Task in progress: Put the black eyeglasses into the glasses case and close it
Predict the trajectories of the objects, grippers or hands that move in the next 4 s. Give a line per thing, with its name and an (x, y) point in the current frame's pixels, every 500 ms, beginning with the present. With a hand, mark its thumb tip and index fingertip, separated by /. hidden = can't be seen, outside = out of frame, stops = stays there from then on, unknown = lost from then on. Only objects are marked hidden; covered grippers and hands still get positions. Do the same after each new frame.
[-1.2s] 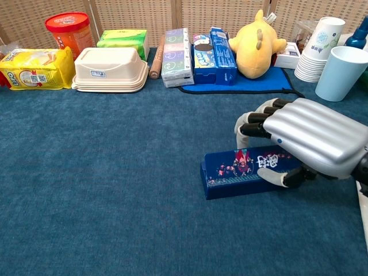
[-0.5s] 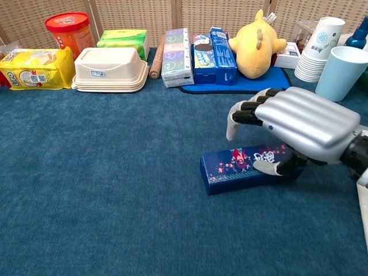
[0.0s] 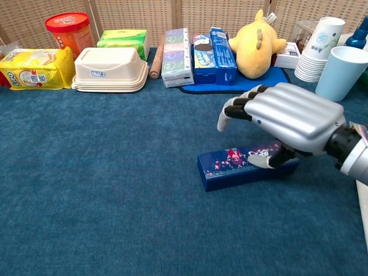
dark blue patterned glasses case: (248, 166) (248, 166) (247, 166) (247, 147) (250, 127) (254, 125) stops
silver five-fingered robot hand: (250, 159)/(221, 129) (259, 174)/(210, 128) (255, 180)/(214, 145) (246, 158)/(219, 133) (250, 133)/(224, 100) (273, 118)/(239, 71) (325, 108)/(291, 50) outside outside

